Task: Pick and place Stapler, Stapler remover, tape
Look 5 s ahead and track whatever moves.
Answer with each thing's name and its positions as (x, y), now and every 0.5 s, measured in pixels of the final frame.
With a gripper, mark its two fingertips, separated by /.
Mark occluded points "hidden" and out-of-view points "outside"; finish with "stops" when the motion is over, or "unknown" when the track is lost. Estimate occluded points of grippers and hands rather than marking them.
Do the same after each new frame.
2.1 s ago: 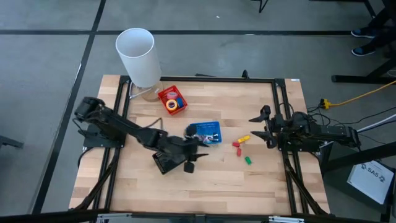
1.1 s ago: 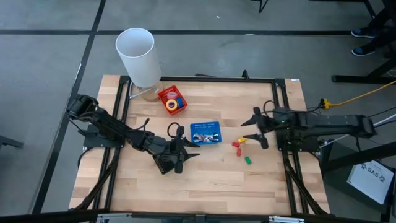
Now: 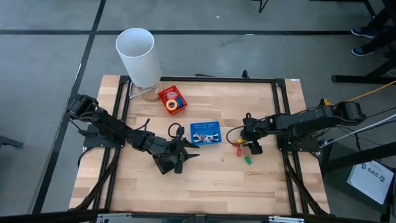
small yellow stapler: (244, 139) (243, 138) (230, 131) (216, 132) (207, 137) (204, 139) (204, 139) (204, 139) (199, 141) (185, 148) (172, 158)
robot's left gripper: (200, 148)/(200, 155) (200, 147)/(200, 154) (200, 139)/(201, 147) (200, 132)/(202, 143) (203, 130)/(205, 142) (204, 136)/(205, 142) (204, 137)/(204, 141) (204, 138)/(204, 141) (203, 142)/(203, 145) (186, 147)/(186, 149) (172, 156)/(172, 159)
robot's right gripper: (243, 146)/(240, 136) (240, 140)/(240, 138) (231, 136)/(231, 134) (213, 132)/(213, 129) (204, 141)/(203, 138) (202, 142)/(201, 139) (202, 142)/(201, 139) (202, 143)/(201, 139) (203, 147)/(201, 139) stops

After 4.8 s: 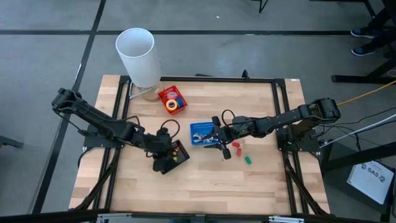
small yellow stapler: (174, 155) (168, 162) stops
robot's left gripper: (177, 153)/(176, 156) (171, 155)/(171, 158) (173, 153)/(173, 159) (182, 154)/(181, 161) (188, 152)/(187, 160) (194, 155)/(192, 163) stops
robot's right gripper: (204, 147)/(202, 140) (204, 147)/(202, 140) (204, 147)/(202, 140) (214, 158)/(212, 152) (235, 163)/(234, 157) (244, 162)/(247, 156) (249, 161)/(254, 156) (248, 161)/(253, 156) (247, 161)/(251, 157) (249, 160)/(249, 159) (241, 161)/(241, 161)

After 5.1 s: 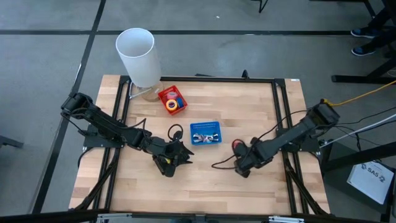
green staple remover: hidden (254, 146) (254, 146) (254, 146) (253, 145) (253, 145) (252, 145) (243, 139) (225, 130) (213, 132) (207, 131)
robot's left gripper: (194, 155)/(193, 162) (194, 155)/(193, 162) (194, 155)/(193, 162) (194, 155)/(193, 162) (194, 153)/(193, 160) (194, 153)/(193, 160) (195, 151)/(194, 158) (198, 144)/(198, 151) (204, 133)/(205, 141) (206, 128)/(208, 136) (204, 127)/(207, 135)
robot's right gripper: (244, 159)/(244, 159) (255, 144)/(257, 142) (253, 154)/(259, 149) (256, 151)/(262, 147) (254, 148)/(259, 143) (252, 145)/(257, 140) (253, 143)/(253, 142) (244, 141)/(245, 140) (227, 129)/(228, 128) (211, 132)/(212, 130) (207, 132)/(208, 130)

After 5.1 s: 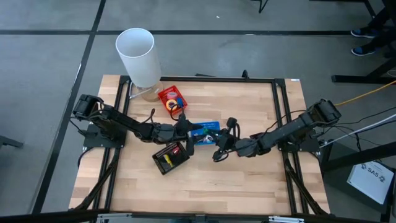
green staple remover: (206, 131) (205, 131) (204, 131) (200, 132) (187, 143) (173, 156) (171, 160) (169, 163) (168, 166) hidden hidden
robot's left gripper: (204, 127)/(207, 135) (205, 128)/(207, 135) (205, 130)/(206, 133) (200, 128)/(201, 130) (187, 145)/(186, 147) (171, 156)/(171, 159) (168, 161)/(167, 164) (169, 159)/(168, 162) (173, 157)/(172, 164) (174, 158)/(173, 165) (178, 160)/(177, 167)
robot's right gripper: (207, 131)/(208, 130) (205, 133)/(206, 131) (205, 133)/(206, 131) (204, 136)/(206, 131) (203, 140)/(206, 132) (205, 152)/(205, 143) (220, 158)/(219, 149) (234, 149)/(235, 142) (236, 146)/(238, 139) (235, 145)/(237, 139) (230, 146)/(231, 144)

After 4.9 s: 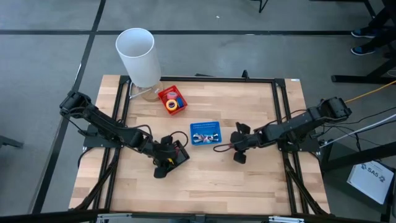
red staple remover: (233, 145) (217, 145) (207, 139) (206, 138) (202, 140) (202, 141) (198, 141) (185, 146) (176, 152) (172, 158) (175, 158)
robot's left gripper: (177, 159)/(176, 166) (189, 156)/(187, 163) (195, 143)/(195, 151) (202, 136)/(203, 145) (207, 136)/(208, 144) (207, 139)/(207, 142) (204, 140)/(204, 143) (189, 145)/(189, 148) (176, 151)/(176, 154) (168, 154)/(168, 157) (168, 153)/(168, 156)
robot's right gripper: (232, 146)/(232, 144) (216, 146)/(216, 143) (206, 141)/(206, 139) (204, 140)/(204, 137) (200, 143)/(200, 141) (200, 144)/(200, 140) (200, 148)/(200, 140) (202, 152)/(201, 139) (203, 152)/(203, 140) (207, 158)/(206, 147) (211, 160)/(210, 150)

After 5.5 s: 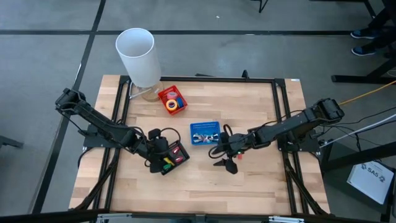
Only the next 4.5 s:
red staple remover: (239, 155) hidden hidden hidden hidden hidden hidden (228, 162) (221, 165) (219, 168)
robot's left gripper: (168, 150)/(168, 157) (173, 152)/(173, 159) (176, 153)/(176, 161) stops
robot's right gripper: (213, 164)/(212, 154) (225, 169)/(224, 159) (234, 170)/(237, 162) (234, 166)/(240, 159) (238, 162)/(245, 156) (238, 162)/(245, 156) (238, 159)/(244, 154) (242, 155)/(243, 155) (234, 155)/(234, 154) (223, 171)/(222, 168)

